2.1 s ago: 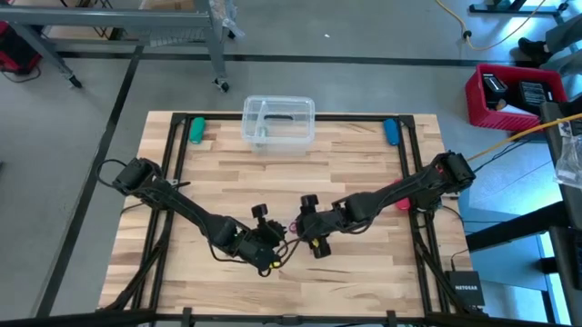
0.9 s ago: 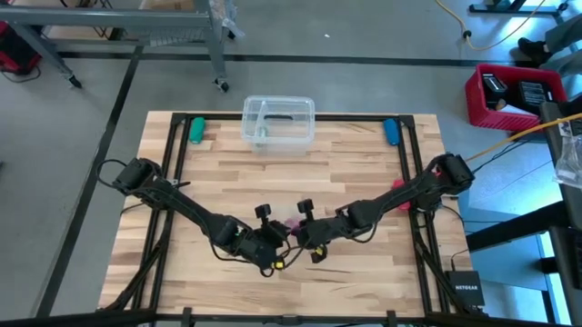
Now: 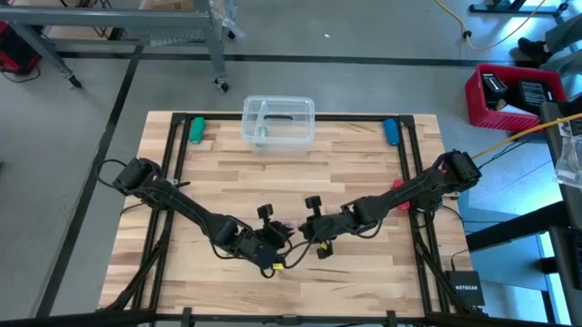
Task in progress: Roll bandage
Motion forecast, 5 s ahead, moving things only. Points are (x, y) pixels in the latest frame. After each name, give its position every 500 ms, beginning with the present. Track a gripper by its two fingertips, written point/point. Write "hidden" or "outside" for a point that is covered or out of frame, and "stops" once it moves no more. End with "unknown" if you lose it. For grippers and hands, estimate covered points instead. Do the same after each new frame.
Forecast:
clear plastic bag with pink contents: (283, 228) (281, 231) (281, 231) (282, 231) (289, 235) (299, 239) (300, 240) stops
robot's left gripper: (293, 230)/(293, 232) (295, 226)/(296, 229) (300, 225)/(301, 227) (300, 226)/(300, 229) (310, 230)/(310, 232) (307, 231)/(308, 233) (309, 231)/(309, 234) (302, 237)/(302, 239) (286, 234)/(287, 239) (272, 233)/(274, 244) (289, 235)/(291, 246)
robot's right gripper: (300, 229)/(300, 229) (295, 228)/(295, 227) (286, 235)/(286, 234) (303, 224)/(303, 224) (336, 226)/(336, 225) (329, 234)/(329, 221) (322, 244)/(320, 232) (321, 235)/(321, 235) stops

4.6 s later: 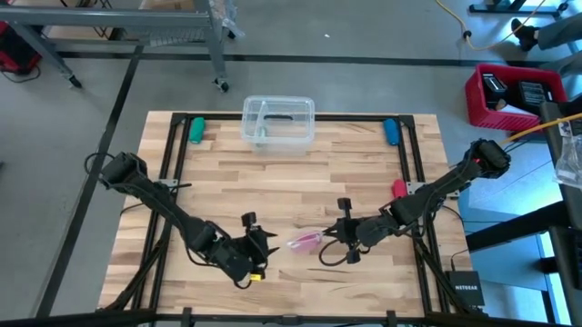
clear plastic bag with pink contents: (306, 242) (301, 243) (296, 244) (293, 244) (292, 244) (291, 245) (288, 247) (286, 247) (285, 247) (285, 248) (289, 249)
robot's left gripper: (275, 235)/(277, 245) (290, 234)/(291, 244) (290, 238)/(290, 239) stops
robot's right gripper: (323, 233)/(323, 233) (323, 233)/(323, 232) (325, 236)/(325, 233) (302, 239)/(302, 227) (288, 240)/(288, 233) (289, 238)/(289, 237) (292, 238)/(292, 237) (294, 239)/(294, 236) stops

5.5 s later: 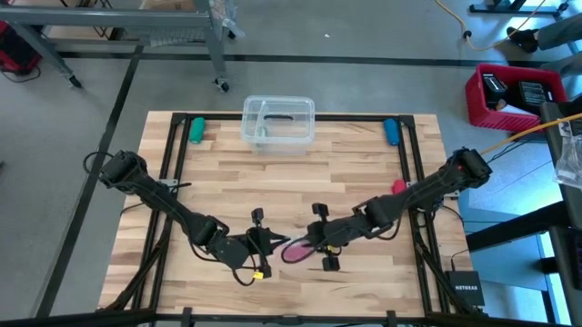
clear plastic bag with pink contents: (296, 250) (296, 245) (295, 244) (292, 245) (288, 247) (285, 247) (287, 246) stops
robot's right gripper: (302, 245)/(302, 242) (297, 243)/(297, 231) (293, 237)/(293, 233) (297, 236)/(297, 234) (306, 243)/(306, 237) (305, 240)/(304, 232) (310, 241)/(309, 233) (299, 243)/(297, 231) (299, 238)/(299, 237) stops

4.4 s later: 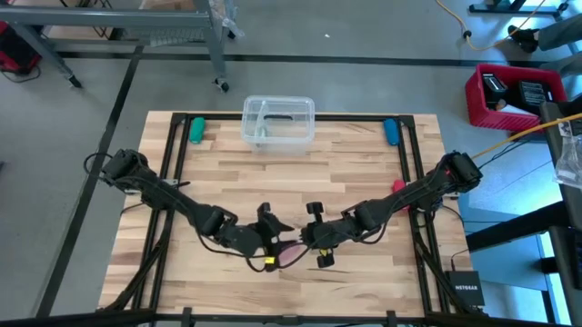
clear plastic bag with pink contents: (289, 251) (290, 247) (291, 244) (291, 241) (292, 241) (292, 241) (292, 239) (291, 234) (293, 228) (297, 223) (300, 217)
robot's left gripper: (294, 230)/(296, 241) (294, 229)/(295, 233) (294, 230)/(294, 230) (294, 230)/(294, 230) (296, 230)/(296, 230) (295, 230)/(295, 230) (295, 231)/(295, 231) (293, 230)/(293, 230) (297, 205)/(298, 207) (284, 155)/(288, 168) (272, 97)/(275, 108)
robot's right gripper: (300, 237)/(300, 237) (300, 237)/(300, 237) (309, 237)/(309, 229) (294, 234)/(294, 224) (294, 231)/(294, 227) (299, 231)/(299, 228) (310, 230)/(310, 228) (314, 233)/(314, 227) (328, 211)/(328, 195) (317, 202)/(319, 188) (313, 197)/(316, 183)

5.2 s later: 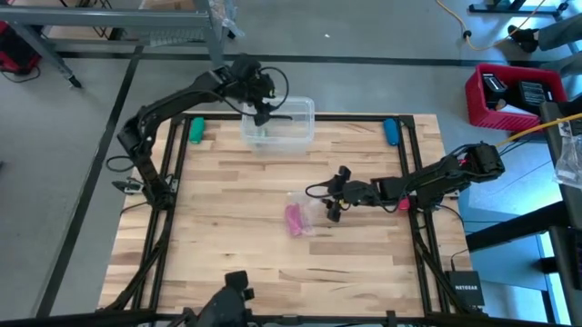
clear lid with black handle: (278, 119) (278, 119) (279, 117) (279, 107) (274, 115) (258, 167) (240, 191) (234, 196) (236, 205) (244, 217) (244, 218)
robot's left gripper: (274, 98)/(276, 108) (278, 108)/(279, 118) (277, 113)/(277, 116) (280, 101)/(280, 103) (270, 109)/(271, 111) (252, 162)/(253, 163) (237, 191)/(238, 193) (234, 194)/(235, 196) (235, 198)/(238, 207) (248, 205)/(251, 215) (255, 194)/(258, 203)

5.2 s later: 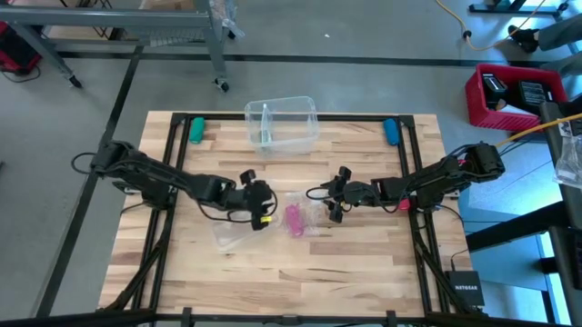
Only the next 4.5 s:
clear plastic bag with pink contents: (303, 215) (299, 215) (294, 216) (292, 218) (294, 219) (298, 219) (303, 218) (309, 205) (310, 168) (308, 211)
robot's left gripper: (269, 194)/(272, 203) (281, 198)/(283, 207) (289, 188)/(290, 197) (300, 188)/(299, 197) (304, 195)/(301, 204) (307, 198)/(304, 207) (309, 202)/(307, 208) (309, 195)/(309, 195) (305, 165)/(305, 166) (306, 189)/(306, 189)
robot's right gripper: (318, 198)/(321, 185) (319, 200)/(319, 186) (307, 199)/(306, 185) (305, 204)/(303, 190) (301, 203)/(300, 189) (300, 202)/(299, 188) (300, 200)/(299, 186) (311, 183)/(314, 169) (333, 181)/(337, 166) (324, 196)/(323, 182)

